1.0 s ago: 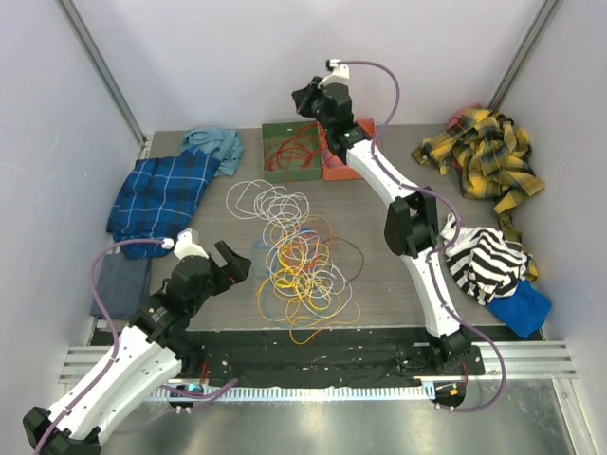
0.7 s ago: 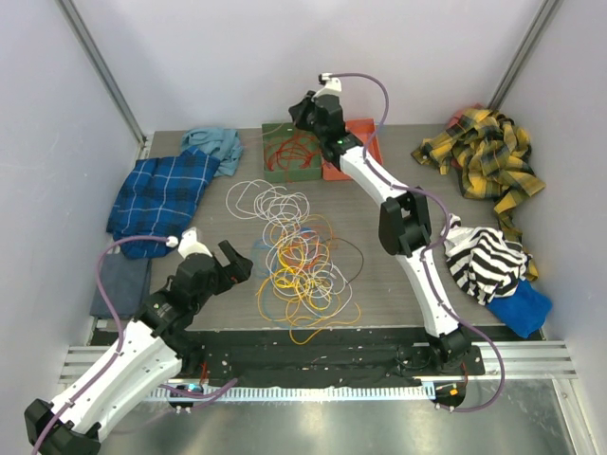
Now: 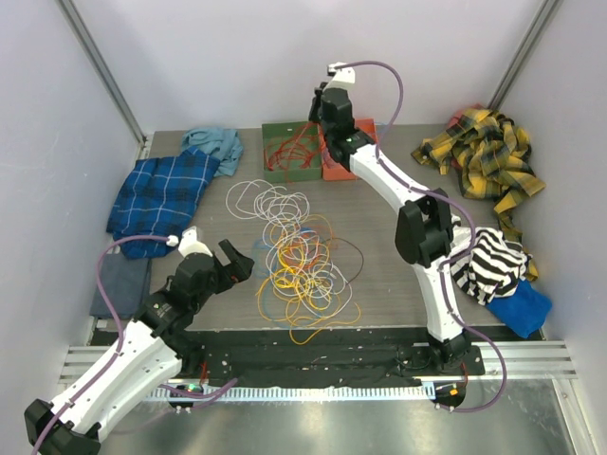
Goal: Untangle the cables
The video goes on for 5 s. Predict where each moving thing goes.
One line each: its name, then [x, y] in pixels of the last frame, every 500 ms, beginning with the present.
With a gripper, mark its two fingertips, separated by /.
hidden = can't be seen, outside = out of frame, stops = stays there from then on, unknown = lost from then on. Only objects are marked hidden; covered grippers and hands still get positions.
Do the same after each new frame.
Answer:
robot's right gripper: [315, 101]/[315, 101] [314, 87]/[314, 87] [287, 128]/[295, 127] [275, 124]/[303, 122] [349, 96]/[352, 97] [346, 139]/[346, 139] [337, 145]/[337, 145] [315, 139]/[315, 139] [297, 135]/[298, 135] [290, 129]/[290, 129] [299, 143]/[308, 146]

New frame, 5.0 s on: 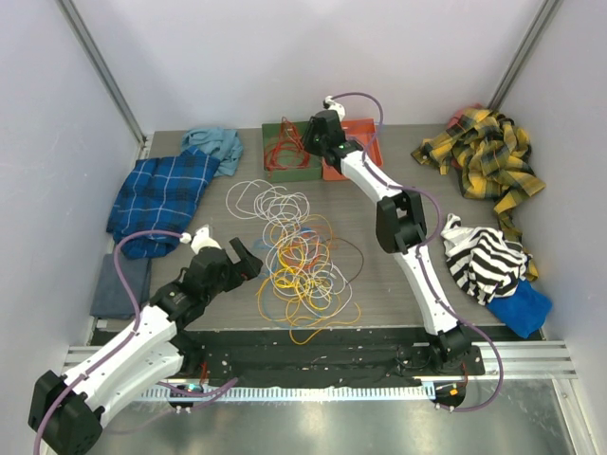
robot's right gripper: [299, 143]/[308, 146] [312, 128]/[325, 131] [326, 155]/[338, 157] [337, 148]/[349, 152] [332, 148]/[344, 152] [327, 154]/[340, 158] [332, 157]/[333, 158] [307, 115]/[307, 115] [292, 116]/[292, 116] [290, 136]/[314, 142] [310, 124]/[335, 130]

